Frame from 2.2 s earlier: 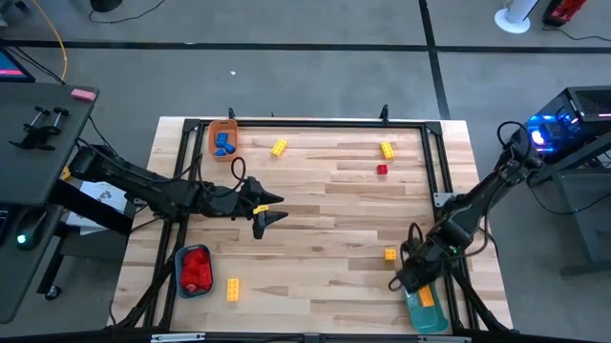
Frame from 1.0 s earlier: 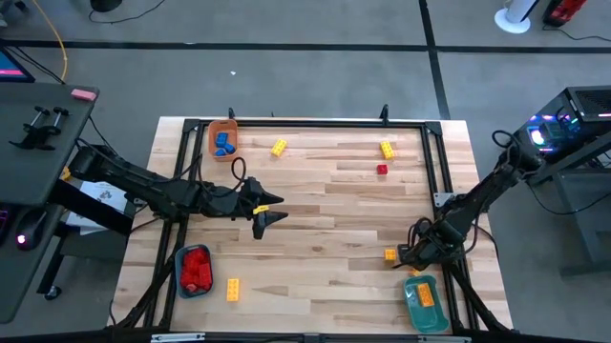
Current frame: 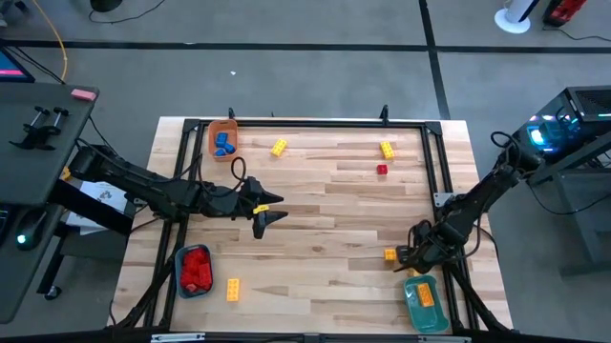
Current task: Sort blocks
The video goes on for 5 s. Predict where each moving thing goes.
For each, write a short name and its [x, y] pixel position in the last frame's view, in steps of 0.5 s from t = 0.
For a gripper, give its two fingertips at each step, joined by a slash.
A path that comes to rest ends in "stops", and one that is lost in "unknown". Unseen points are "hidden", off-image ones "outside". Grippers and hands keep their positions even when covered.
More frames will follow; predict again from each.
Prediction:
long yellow block: [414, 268] [417, 269] [381, 214] [357, 201] [339, 203] [330, 209] [328, 217] [333, 230] stops
robot's left gripper: [284, 200]/[288, 213] [285, 200]/[289, 213] [306, 185]/[309, 204] [341, 207]/[338, 224] [340, 206]/[337, 221] [340, 206]/[339, 211] [333, 218]/[332, 221] [333, 233]/[333, 236] stops
robot's right gripper: [415, 264]/[424, 264] [420, 263]/[420, 263] [381, 201]/[381, 201] [345, 197]/[345, 197] [332, 196]/[332, 196] [329, 197]/[329, 197] [346, 188]/[346, 182] [353, 231]/[355, 224] [344, 229]/[347, 220] [339, 231]/[340, 225] [338, 227]/[338, 226]

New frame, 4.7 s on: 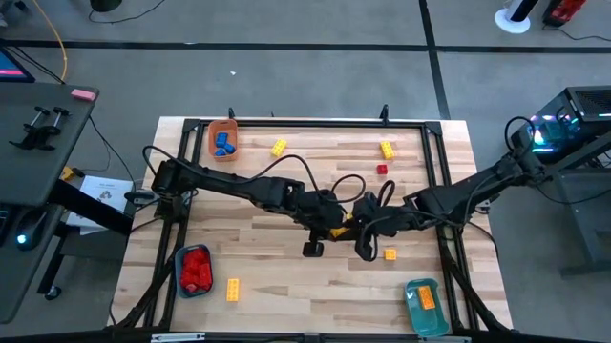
long yellow block: [338, 231] [337, 231] [340, 227] [338, 227] [389, 247] [398, 265] [408, 284] [417, 303] stops
robot's left gripper: [336, 234]/[335, 238] [338, 231]/[337, 238] [338, 232]/[338, 235] [337, 227]/[336, 236] [314, 204]/[313, 219] [311, 240]/[310, 252] [281, 236]/[280, 249] [250, 254]/[256, 265] [238, 292]/[243, 299] [232, 290]/[232, 290] [232, 288]/[232, 288]
robot's right gripper: [339, 229]/[339, 226] [340, 228]/[340, 228] [340, 226]/[342, 219] [342, 222]/[342, 222] [390, 245]/[390, 245] [432, 297]/[432, 297] [431, 301]/[434, 297] [403, 283]/[408, 277] [384, 262]/[390, 256] stops

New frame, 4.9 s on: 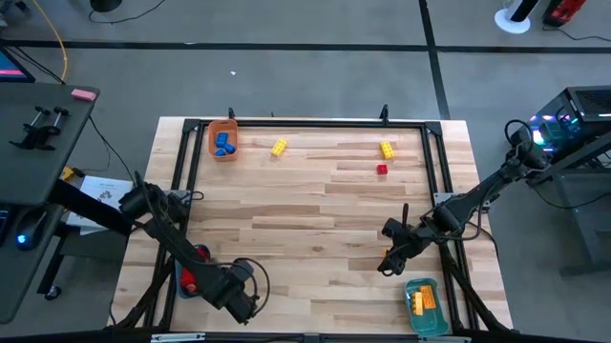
long yellow block: hidden hidden [298, 242] [298, 242] hidden hidden hidden hidden [316, 222] stops
robot's left gripper: [230, 290]/[230, 290] [233, 281]/[233, 281] [286, 250]/[286, 250] [295, 234]/[295, 234] [293, 236]/[299, 245] [289, 236]/[301, 247] [287, 240]/[298, 251] [289, 234]/[290, 239] [309, 215]/[309, 222] [315, 216]/[315, 222] [319, 217]/[320, 224]
robot's right gripper: [382, 264]/[386, 257] [381, 263]/[385, 257] [379, 261]/[384, 255] [370, 253]/[375, 248] [366, 246]/[371, 241] [365, 245]/[370, 240] [365, 245]/[370, 239] [347, 234]/[351, 231] [329, 218]/[333, 218] [317, 218]/[321, 219] [314, 219]/[318, 219]

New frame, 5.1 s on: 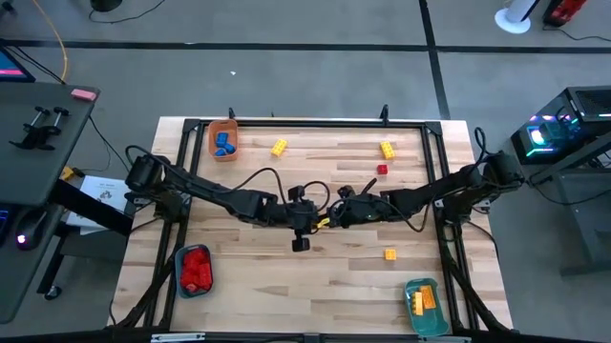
long yellow block: [320, 224] [318, 221] [403, 303] [432, 306] [430, 314] stops
long yellow block: [387, 150] [387, 150] [387, 150] [387, 150] [387, 150] [387, 150] [387, 150] [388, 152] [388, 152] [369, 135] [337, 170]
robot's left gripper: [319, 217]/[319, 224] [292, 202]/[294, 218] [265, 187]/[271, 196] [271, 190]/[276, 200] [277, 212]/[275, 222] [281, 166]/[282, 175] [292, 117]/[298, 120] [296, 109]/[300, 114] [284, 96]/[287, 103] [281, 94]/[285, 100] [305, 144]/[304, 159]
robot's right gripper: [315, 219]/[317, 219] [322, 220]/[322, 220] [404, 294]/[404, 294] [435, 301]/[437, 300] [388, 297]/[397, 296] [359, 174]/[369, 175] [383, 146]/[393, 145] [384, 156]/[394, 153] [392, 156]/[393, 155] [384, 139]/[384, 139] [334, 174]/[334, 174]

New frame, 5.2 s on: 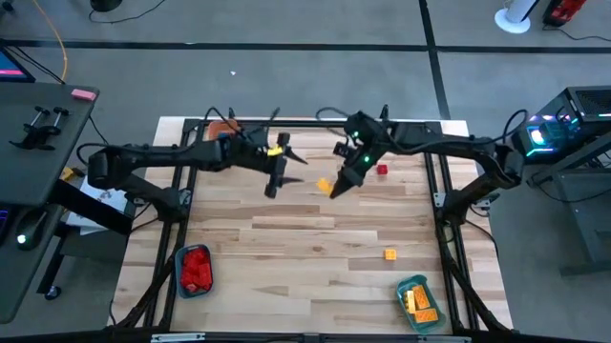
teal container: [421, 304] [421, 304] [421, 304] [421, 304] [421, 304] [421, 304] [421, 304] [421, 304] [421, 304] [416, 306] [396, 304]
long yellow block: [421, 297] [421, 297] [421, 297] [421, 297] [421, 297] [421, 297] [421, 297] [421, 297] [421, 297] hidden [395, 297]
long yellow block: [410, 301] [410, 301] [410, 301] [410, 301] [410, 301] [410, 301] [410, 301] [410, 301] [410, 301] [405, 304] [387, 303]
long yellow block: [427, 315] [427, 315] [427, 315] [427, 315] [427, 315] [427, 315] [427, 315] [427, 315] [427, 315] [422, 316] [405, 312]
long yellow block: [326, 187] [321, 211] [318, 221] [314, 230] [307, 228] [299, 221] [311, 230] [313, 232] [315, 233] [311, 229] [306, 227]
robot's left gripper: [307, 163]/[303, 178] [314, 200]/[307, 216] [320, 217]/[315, 234] [322, 229]/[316, 243] [319, 231]/[317, 236] [298, 218]/[297, 224] [316, 228]/[314, 234] [320, 233]/[318, 238] [319, 233]/[318, 238] [316, 228]/[314, 233] [311, 225]/[309, 230]
robot's right gripper: [332, 191]/[332, 191] [329, 216]/[329, 216] [326, 232]/[326, 232] [320, 229]/[320, 229] [319, 229]/[319, 229] [329, 213]/[330, 209] [389, 251]/[391, 244] [446, 284]/[446, 283] [447, 289]/[447, 289] [441, 299]/[441, 299] [403, 291]/[403, 291]

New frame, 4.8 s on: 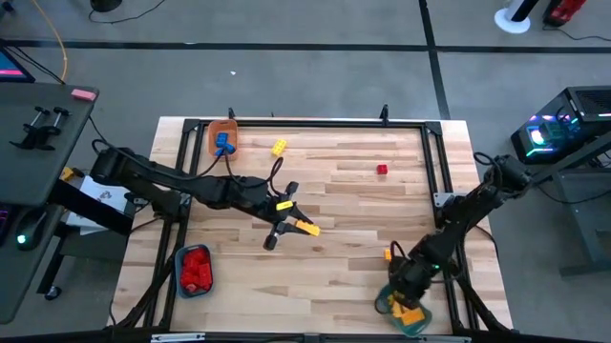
teal container: [405, 309] [379, 295] [352, 256] [343, 243] stops
long yellow block: [403, 302] [379, 288] [351, 249] [342, 236] stops
long yellow block: [395, 307] [370, 295] [344, 258] [335, 246] stops
long yellow block: [412, 316] [390, 302] [362, 263] [352, 250] stops
long yellow block: [307, 228] [304, 227] [302, 225] [316, 224] [329, 227] [337, 232] [342, 235] stops
robot's left gripper: [312, 226]/[311, 231] [308, 225]/[306, 230] [307, 223]/[305, 228] [314, 218]/[312, 223] [337, 226]/[334, 237] [307, 193]/[306, 211] [272, 172]/[276, 184] [273, 170]/[277, 182] [273, 175]/[277, 186] stops
robot's right gripper: [418, 298]/[418, 298] [377, 273]/[377, 273] [342, 227]/[342, 227] [335, 183]/[335, 183] [362, 162]/[362, 162] [360, 203]/[360, 203] [395, 263]/[397, 257] [392, 261]/[395, 246] [394, 258]/[395, 243] [390, 259]/[390, 245] [394, 257]/[394, 256]

